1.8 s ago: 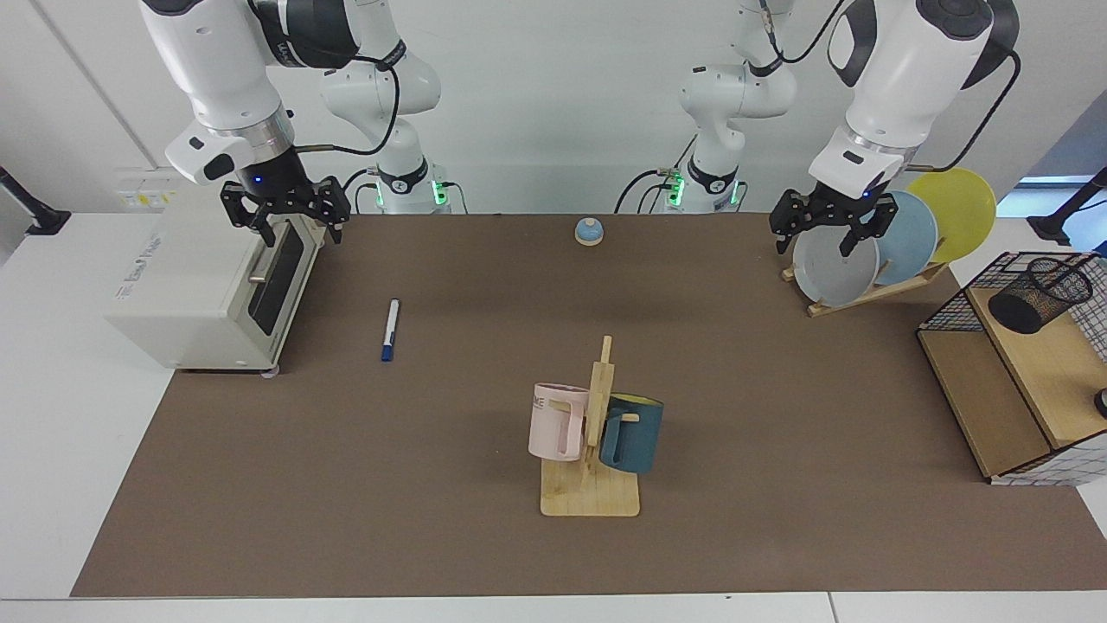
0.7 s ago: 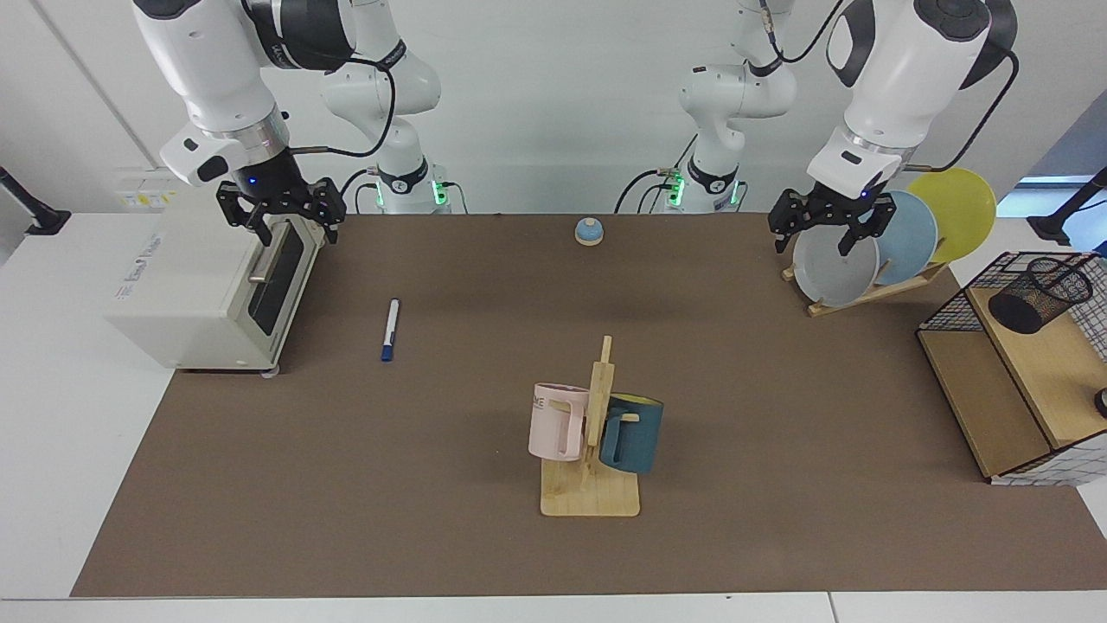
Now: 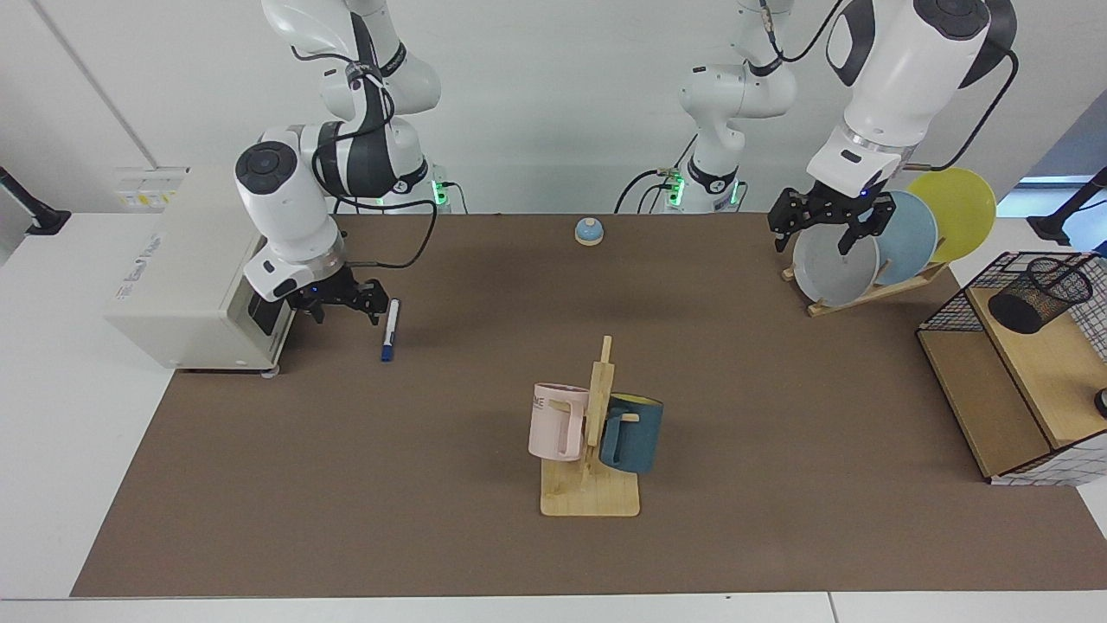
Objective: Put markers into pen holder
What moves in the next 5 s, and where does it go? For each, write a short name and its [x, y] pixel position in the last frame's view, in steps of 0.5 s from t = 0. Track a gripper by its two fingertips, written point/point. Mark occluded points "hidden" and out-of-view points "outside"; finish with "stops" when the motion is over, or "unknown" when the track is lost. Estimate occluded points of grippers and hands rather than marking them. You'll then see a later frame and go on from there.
white marker with blue cap: [391, 329] [391, 329] [391, 329] [388, 330] [404, 328] [476, 303] [556, 276] [619, 259] [647, 251] stops
robot's left gripper: [781, 249]/[840, 251] [780, 249]/[840, 251] [779, 249]/[838, 252] [779, 249]/[838, 252] [779, 246]/[838, 249] [774, 241]/[834, 252] [774, 239]/[823, 274] [745, 231]/[773, 273] [695, 218]/[710, 260] [678, 218]/[688, 255] [673, 240]/[676, 250]
robot's right gripper: [318, 315]/[370, 316] [352, 332]/[399, 333] [361, 342]/[406, 343] [373, 347]/[398, 348] [387, 345]/[395, 346] [437, 331]/[443, 335] [529, 292]/[533, 298] [593, 277]/[596, 283] [629, 264]/[631, 270] stops

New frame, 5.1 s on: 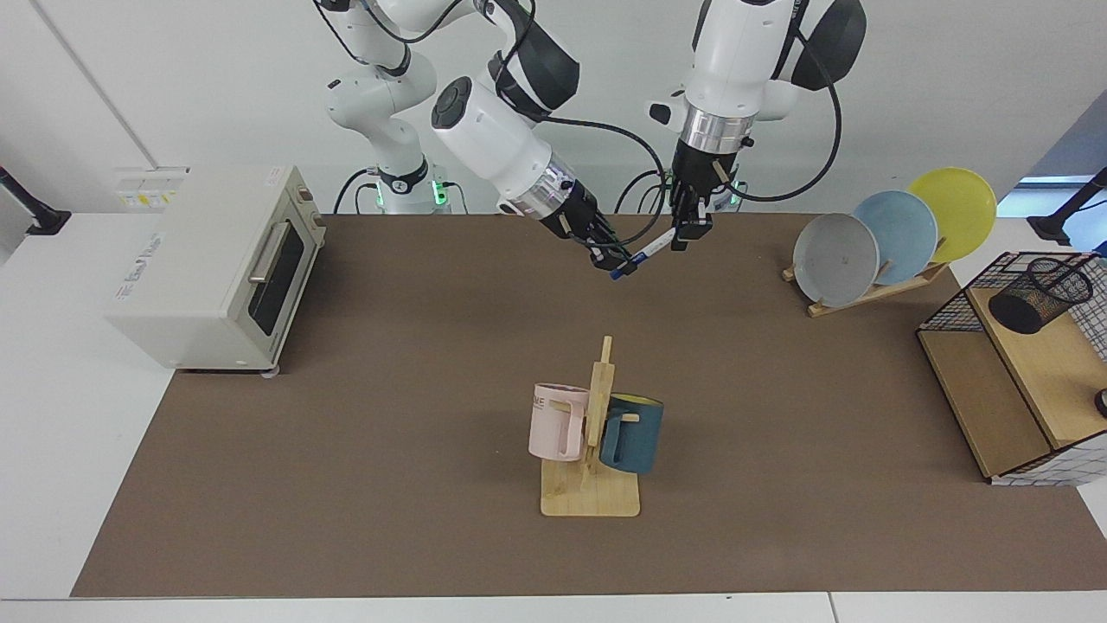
white marker with blue cap: [650, 249] [652, 247] [657, 251] [725, 263] [823, 271] [939, 268] [1021, 256] [1079, 267] [1104, 276] [1090, 265] [1071, 260]
robot's left gripper: [674, 242]/[676, 249] [674, 242]/[676, 250] [679, 243]/[680, 251] [739, 248]/[742, 255] [838, 255]/[845, 262] [962, 251]/[970, 257] [1050, 230]/[1058, 237] outside outside outside outside
robot's right gripper: [629, 264]/[632, 270] [629, 263]/[632, 271] [612, 254]/[627, 284] [543, 284]/[574, 308] [423, 298]/[470, 313] [317, 281]/[375, 287] [295, 238]/[357, 233] stops

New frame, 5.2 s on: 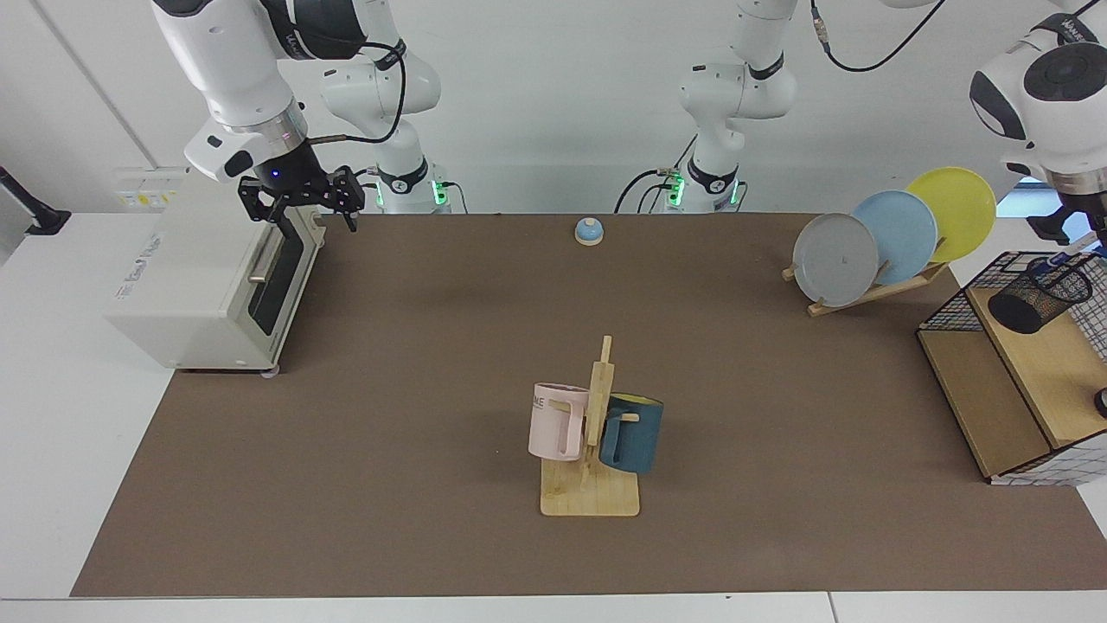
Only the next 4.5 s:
white marker with blue cap: [1064, 260] [1038, 279] stops
robot's left gripper: outside [1101, 219]/outside [1013, 237]/[1043, 281] [920, 265]/[953, 307] [843, 272]/[869, 316] [827, 268]/[851, 311] [815, 271]/[857, 310] [802, 255]/[860, 278] [792, 257]/[851, 267] [802, 256]/[862, 263]

